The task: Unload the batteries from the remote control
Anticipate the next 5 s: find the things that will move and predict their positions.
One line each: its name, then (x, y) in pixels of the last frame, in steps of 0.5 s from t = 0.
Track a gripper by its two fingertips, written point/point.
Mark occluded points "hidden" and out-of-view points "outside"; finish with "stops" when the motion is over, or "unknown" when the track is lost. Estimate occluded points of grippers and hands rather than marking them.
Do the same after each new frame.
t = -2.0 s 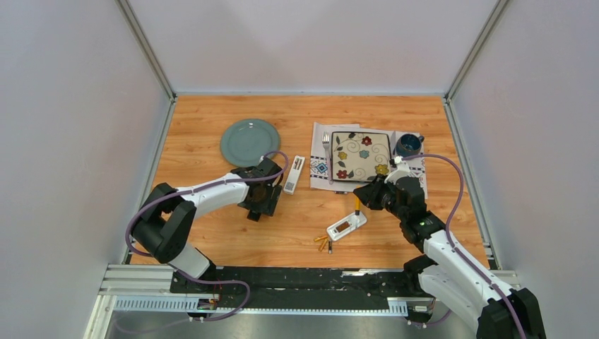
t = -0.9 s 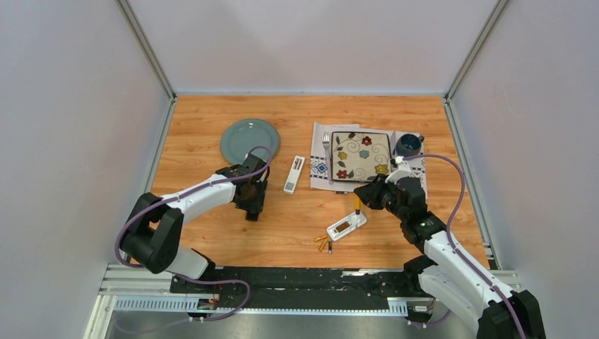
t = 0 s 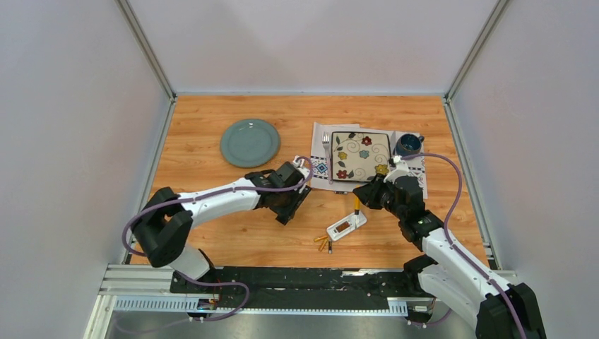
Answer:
black remote control: (294, 205) (312, 217) (314, 222) stops
yellow-handled screwdriver: (358, 208) (358, 208) (358, 208) (357, 208) (354, 205) (348, 200) (343, 195) (343, 187) (341, 185) (331, 189) (322, 196)
robot's left gripper: (283, 210)/(292, 215) (304, 221)/(310, 229) (293, 220)/(302, 233) (293, 222)/(302, 235) (292, 225)/(300, 236) (293, 227)/(300, 235) (292, 222)/(302, 234) (308, 186)/(320, 197) (339, 202)/(343, 206) (330, 206)/(330, 206) (316, 213)/(316, 213)
robot's right gripper: (355, 190)/(357, 190) (356, 190)/(358, 190) (356, 190)/(358, 190) (356, 190)/(358, 190) (353, 186)/(355, 186) (347, 179)/(349, 180) (341, 175)/(343, 175) (341, 170)/(343, 170) (338, 170)/(340, 170) (335, 174)/(344, 172) (327, 184)/(331, 182)

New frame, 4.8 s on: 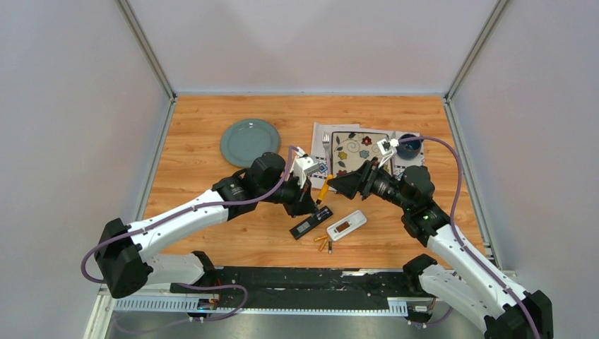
yellow-handled screwdriver: (323, 194) (320, 198) (323, 199) (329, 198) (334, 197) (336, 198) (336, 198) (337, 197) (336, 196) (332, 193) (326, 196)
robot's left gripper: (319, 210)/(319, 210) (317, 215)/(317, 215) (316, 215)/(318, 217) (294, 207)/(304, 219) (290, 219)/(301, 232) (297, 220)/(307, 233) (292, 224)/(302, 236) stops
robot's right gripper: (328, 180)/(336, 177) (325, 184)/(328, 182) (324, 186)/(325, 186) (334, 183)/(335, 183) (340, 183)/(341, 183) (341, 184)/(343, 184) (341, 183)/(343, 183) (343, 182)/(345, 182) (340, 182)/(342, 182) (338, 181)/(340, 181) (329, 183)/(330, 183)

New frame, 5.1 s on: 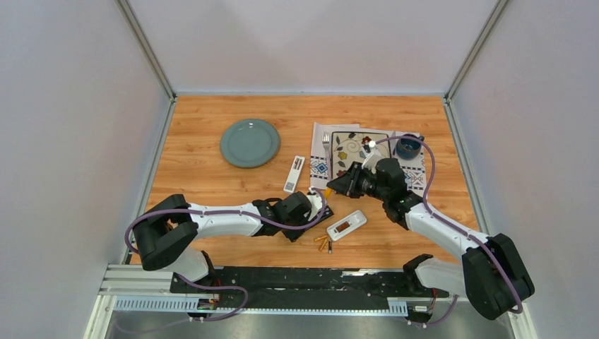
yellow-handled screwdriver: (325, 197) (331, 195) (336, 196) (333, 197) (328, 198) (330, 196) (335, 191) stops
robot's right gripper: (329, 183)/(330, 183) (336, 182)/(338, 182) (341, 182)/(343, 182) (337, 184)/(339, 184) (329, 187)/(330, 187) (332, 184)/(334, 184) (340, 176)/(342, 176) stops

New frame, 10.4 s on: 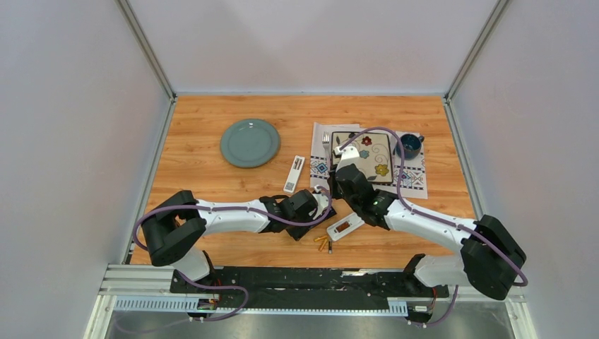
black remote control: (314, 223) (314, 223) (314, 223) (314, 222) (314, 221) (317, 222) (315, 222) (314, 218) (292, 197) (260, 194) (259, 202)
yellow-handled screwdriver: (332, 195) (330, 195) (324, 196) (322, 194) (327, 197) (341, 198) (351, 194) (353, 192) (352, 194) (349, 199) (347, 202)
robot's left gripper: (298, 225)/(304, 234) (298, 225)/(304, 233) (298, 225)/(304, 233) (297, 225)/(304, 232) (297, 224)/(304, 232) (299, 225)/(306, 232) (298, 225)/(305, 233) (296, 225)/(303, 233) (285, 198)/(294, 204) (245, 210)/(256, 212) (244, 217)/(255, 219)
robot's right gripper: (330, 181)/(333, 181) (328, 183)/(331, 183) (321, 186)/(323, 185) (319, 184)/(322, 184) (327, 186)/(330, 186) (351, 181)/(354, 181) (358, 179)/(360, 179) (360, 176)/(363, 176) (361, 177)/(363, 177) (353, 183)/(355, 183) (351, 186)/(353, 187)

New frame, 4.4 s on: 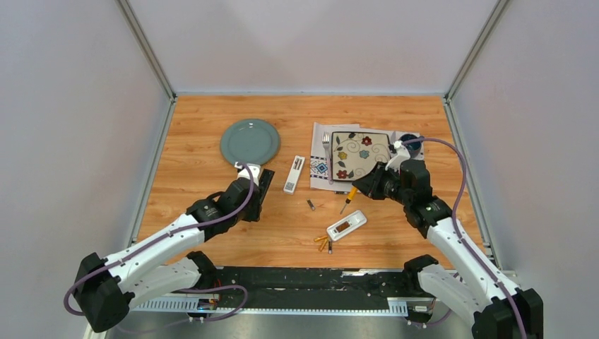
black remote control: (260, 192) (259, 200) (259, 208) stops
yellow-handled screwdriver: (349, 199) (347, 201) (345, 203) (345, 203) (345, 204) (335, 208) (321, 212) (309, 213) (301, 209) (295, 206) (290, 204)
robot's left gripper: (249, 205)/(260, 207) (244, 217)/(255, 219) (246, 218)/(257, 220) (245, 214)/(266, 218) (250, 210)/(271, 214) (246, 211)/(265, 211) (243, 203)/(261, 202) (241, 190)/(258, 193) (243, 190)/(260, 193) (245, 190)/(261, 193) (234, 191)/(253, 191)
robot's right gripper: (355, 182)/(357, 183) (352, 186)/(353, 186) (351, 188)/(353, 188) (350, 188)/(352, 188) (350, 188)/(352, 188) (347, 188)/(349, 188) (319, 200)/(320, 200) (310, 197)/(312, 197) (301, 192)/(309, 192) (294, 191)/(314, 190) (311, 179)/(333, 176)

